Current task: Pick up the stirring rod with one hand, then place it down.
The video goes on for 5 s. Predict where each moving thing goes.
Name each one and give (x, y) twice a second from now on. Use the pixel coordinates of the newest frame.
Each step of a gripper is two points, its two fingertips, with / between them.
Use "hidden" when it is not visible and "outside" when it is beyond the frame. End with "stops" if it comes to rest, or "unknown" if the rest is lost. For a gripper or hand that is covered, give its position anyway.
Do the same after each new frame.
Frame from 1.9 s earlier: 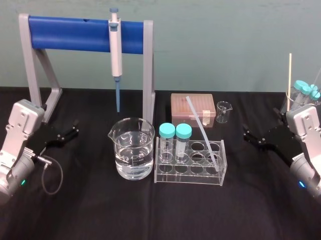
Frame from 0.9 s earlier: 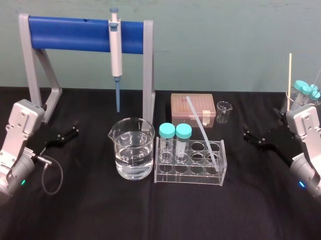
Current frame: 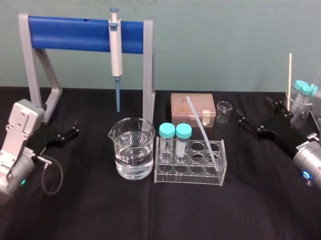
robot's right gripper: (233, 111)/(260, 99) (219, 125)/(242, 109) (206, 124)/(226, 106) (190, 117)/(210, 97) (184, 114)/(202, 95) (180, 111)/(198, 92) (179, 113)/(198, 94) (180, 113)/(199, 94) (183, 110)/(196, 97) (188, 106)/(193, 101) (190, 105)/(192, 103)

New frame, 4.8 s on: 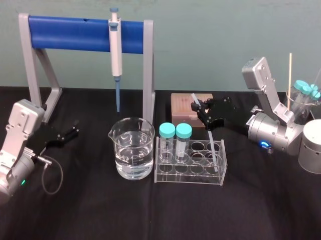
translucent white stirring rod: (208, 131) (209, 130) (209, 130) (207, 128) (209, 127) (219, 112) (230, 97) (239, 85) (241, 86) stops
robot's right gripper: (190, 105)/(192, 103) (190, 105)/(192, 103) (190, 103)/(192, 102) (189, 104)/(191, 102) (193, 101)/(195, 99) (195, 86)/(197, 84) (209, 64)/(211, 62) (233, 55)/(236, 54) (234, 56)/(236, 55) (231, 58)/(234, 56) (231, 57)/(233, 56)

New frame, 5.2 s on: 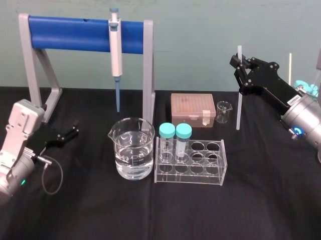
translucent white stirring rod: (240, 88) (240, 87) (240, 86) (240, 87) (240, 88) (240, 87) (240, 87) (240, 87) (233, 90) (220, 98) (214, 105)
robot's right gripper: (231, 57)/(233, 55) (231, 56)/(234, 55) (231, 56)/(234, 54) (231, 57)/(233, 55) (232, 57)/(234, 55) (231, 57)/(234, 55) (231, 57)/(234, 55) (231, 56)/(234, 55) (227, 58)/(229, 57) (205, 70)/(207, 69) (201, 77)/(203, 75)

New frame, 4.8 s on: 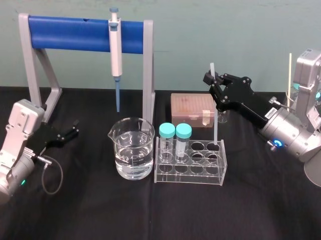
translucent white stirring rod: (215, 104) (212, 106) (211, 112) (210, 119) (209, 121) (210, 121) (211, 122) (212, 127) (211, 128) (210, 130) (206, 132)
robot's right gripper: (204, 75)/(206, 73) (200, 78)/(202, 76) (199, 83)/(202, 82) (197, 91)/(199, 90) (196, 96)/(198, 95) (197, 93)/(199, 91) (198, 95)/(200, 93) (199, 101)/(202, 99) (198, 103)/(200, 102) (198, 104)/(200, 102) (192, 105)/(202, 98)

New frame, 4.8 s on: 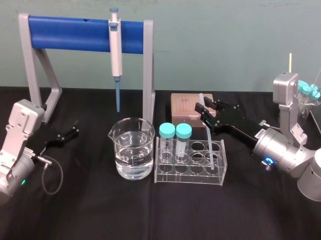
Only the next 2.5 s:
robot's right gripper: (195, 104)/(201, 100) (189, 107)/(205, 96) (188, 108)/(208, 94) (230, 92)/(257, 83) (235, 112)/(261, 106) (235, 112)/(262, 105)

